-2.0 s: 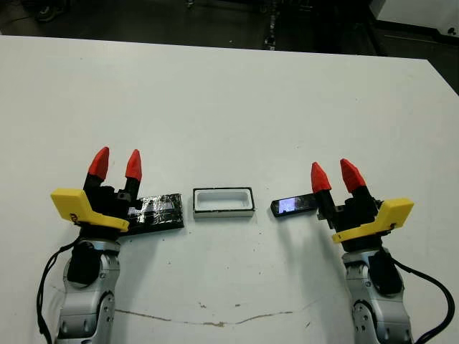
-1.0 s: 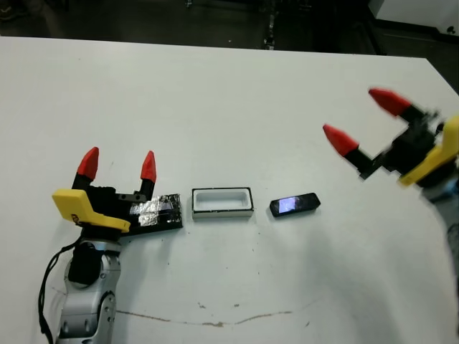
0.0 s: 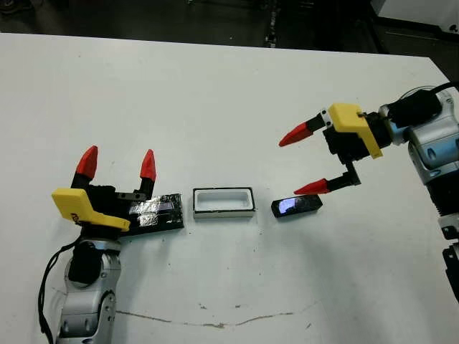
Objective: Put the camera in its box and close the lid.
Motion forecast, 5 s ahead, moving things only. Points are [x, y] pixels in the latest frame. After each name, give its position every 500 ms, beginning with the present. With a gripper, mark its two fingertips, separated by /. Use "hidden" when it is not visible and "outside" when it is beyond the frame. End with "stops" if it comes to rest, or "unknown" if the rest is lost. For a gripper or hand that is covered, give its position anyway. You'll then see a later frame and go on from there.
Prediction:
slim black camera: [296, 205] [296, 205] [296, 205] [296, 205] [296, 205] [296, 204] [295, 197] [289, 177] [266, 178] [244, 178] [225, 180]
right gripper: [294, 193]/[279, 145] [294, 205]/[278, 160] [293, 215]/[278, 173] [292, 221]/[278, 180] [290, 225]/[278, 187] [285, 217]/[278, 192] [282, 206]/[281, 189] [275, 184]/[277, 168] [252, 184]/[255, 168] [230, 185]/[233, 168] [212, 188]/[215, 170]

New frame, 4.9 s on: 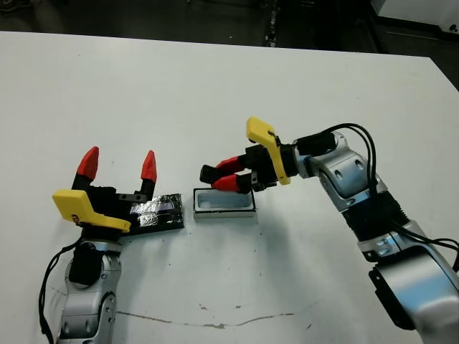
slim black camera: [225, 178] [225, 188] [224, 195] [224, 197] stops
left gripper: [97, 147]/[151, 150] [97, 147]/[151, 150] [97, 147]/[151, 150] [97, 148]/[151, 150] [97, 148]/[151, 150] [97, 148]/[152, 151] [98, 148]/[152, 151] [96, 146]/[151, 151] [87, 138]/[146, 148] [88, 119]/[138, 153] [121, 131]/[141, 184]
right gripper: [212, 186]/[215, 168] [212, 196]/[214, 178] [212, 204]/[213, 186] [214, 208]/[214, 188] [217, 211]/[215, 191] [221, 222]/[215, 189] [233, 200]/[229, 155] [263, 168]/[273, 127] [311, 157]/[335, 147] [329, 160]/[337, 158] [330, 160]/[334, 158]

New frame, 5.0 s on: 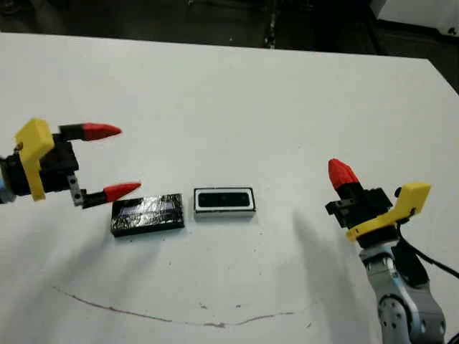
glossy black box lid: [147, 215] [147, 215] [147, 215] [147, 215] [147, 215] [147, 215] [147, 215] [147, 215] [147, 215] [145, 208] [146, 205]
left gripper: [121, 131]/[141, 184] [144, 160]/[142, 214] [156, 169]/[151, 222] [159, 178]/[156, 229] [162, 182]/[160, 232] [163, 183]/[163, 231] [163, 181]/[163, 227] [163, 180]/[164, 226] [164, 181]/[164, 228] [161, 184]/[163, 223] [157, 185]/[163, 219]

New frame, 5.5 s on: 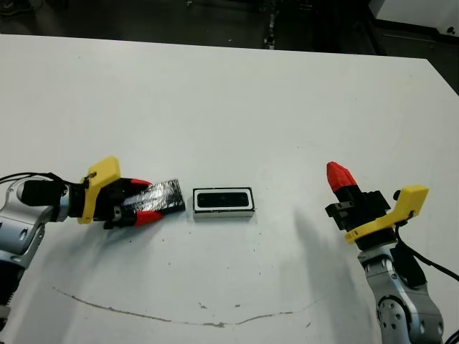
glossy black box lid: [148, 203] [158, 180] [169, 187] [182, 191] [196, 194] [210, 196] [224, 199] [228, 199] [229, 201] [229, 202] [225, 201]
left gripper: [153, 185]/[164, 215] [158, 163]/[174, 189] [170, 170]/[185, 196] [185, 175]/[198, 203] [200, 177]/[210, 207] [214, 179]/[223, 210] [229, 181]/[235, 213] [232, 183]/[238, 214] [235, 184]/[240, 216] [234, 183]/[240, 218] [230, 174]/[237, 218]

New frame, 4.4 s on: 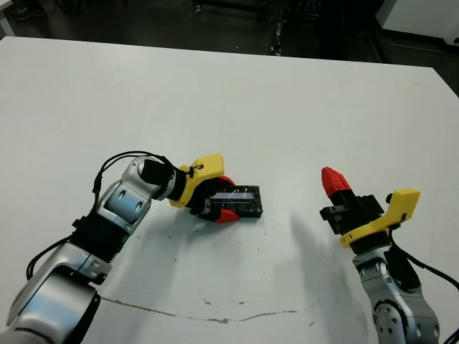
left gripper: [235, 185]/[240, 218] [231, 176]/[237, 218] [201, 176]/[211, 219] [165, 170]/[180, 212] [136, 122]/[173, 153] [206, 134]/[229, 150] [229, 168]/[234, 174] [235, 179]/[238, 182] [220, 178]/[223, 181] [181, 167]/[184, 169] [136, 152]/[141, 154]

